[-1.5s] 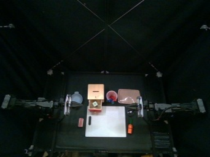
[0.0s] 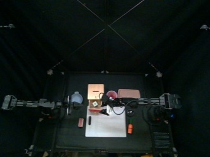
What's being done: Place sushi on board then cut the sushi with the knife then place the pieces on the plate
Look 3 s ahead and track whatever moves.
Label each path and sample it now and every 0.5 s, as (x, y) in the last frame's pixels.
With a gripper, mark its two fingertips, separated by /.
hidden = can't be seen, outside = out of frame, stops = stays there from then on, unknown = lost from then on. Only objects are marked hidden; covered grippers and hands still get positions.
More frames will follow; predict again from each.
small green cube: (95, 104) (95, 104) hidden hidden hidden (95, 104) (106, 105)
robot's right gripper: (100, 112)/(102, 105) (96, 106)/(100, 100) (92, 107)/(97, 101) (92, 106)/(97, 101) (93, 105)/(97, 101) (93, 104)/(97, 100) (104, 109)/(107, 103)

